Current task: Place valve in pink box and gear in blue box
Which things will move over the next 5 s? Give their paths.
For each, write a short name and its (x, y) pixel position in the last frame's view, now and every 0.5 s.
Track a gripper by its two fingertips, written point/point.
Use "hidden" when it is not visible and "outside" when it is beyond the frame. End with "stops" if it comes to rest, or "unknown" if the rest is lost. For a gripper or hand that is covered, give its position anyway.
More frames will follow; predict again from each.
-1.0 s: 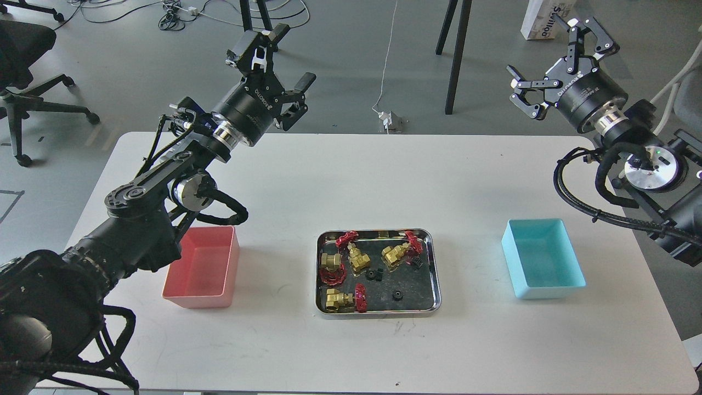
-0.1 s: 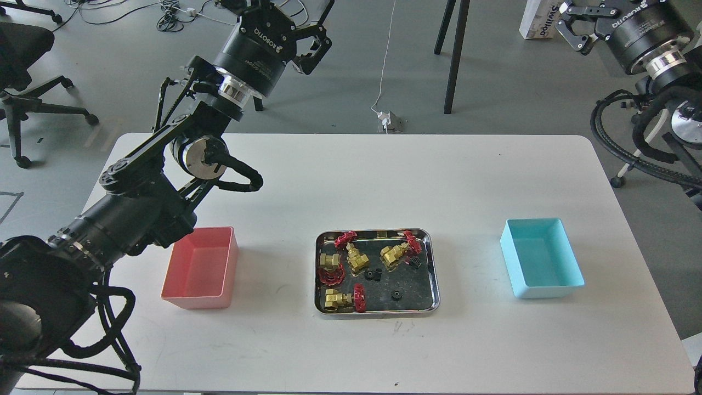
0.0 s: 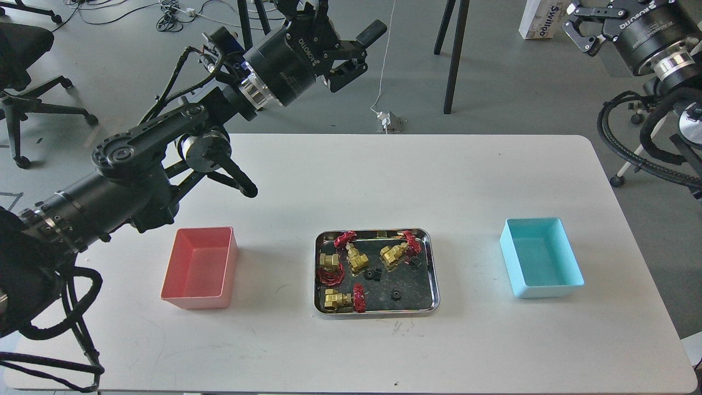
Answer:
brass valve with red handwheel: (331, 268) (331, 268) (331, 268) (331, 268) (331, 268) (333, 266) (333, 266) (330, 260) (327, 238) (233, 204) (190, 235)
robot's left gripper: outside/(378, 35) (390, 154)/(357, 145) (344, 248)/(324, 215) (332, 276)/(314, 246) (331, 272)/(319, 250) (328, 268)/(319, 255) (327, 262)/(323, 256) (323, 255)/(319, 249) (319, 232)/(315, 226) (227, 197)/(222, 192) (177, 233)/(171, 228)

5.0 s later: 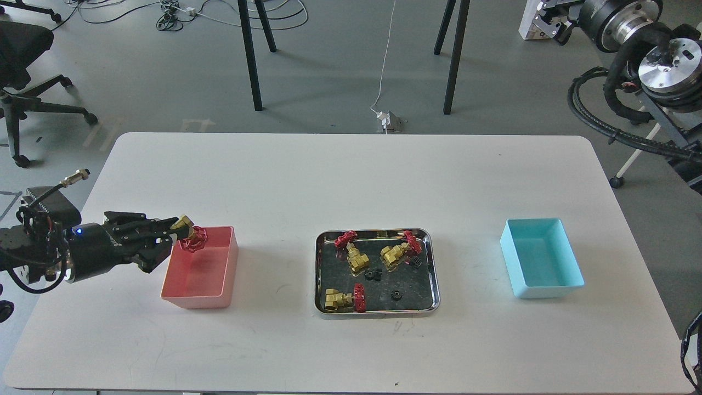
brass valve with red handwheel: (190, 234) (205, 257) (206, 261) (203, 266) stops
small black gear: (397, 295) (397, 295) (397, 295) (397, 295) (397, 295) (397, 295) hidden hidden hidden hidden (409, 263)
robot's left gripper: (177, 232)/(171, 227) (194, 257)/(186, 250) (204, 257)/(181, 238) (235, 98)/(222, 120) (307, 34)/(331, 83) (330, 46)/(360, 94) (327, 61)/(357, 108) (326, 66)/(356, 113) (325, 72)/(355, 118) stops
robot's right gripper: outside outside/(544, 5) outside/(540, 14) outside/(544, 33) (456, 128)/(492, 138) (398, 269)/(424, 249) (387, 292)/(409, 271) (378, 300)/(399, 280) (384, 304)/(402, 288) (387, 301)/(396, 292) (400, 271)/(406, 266)

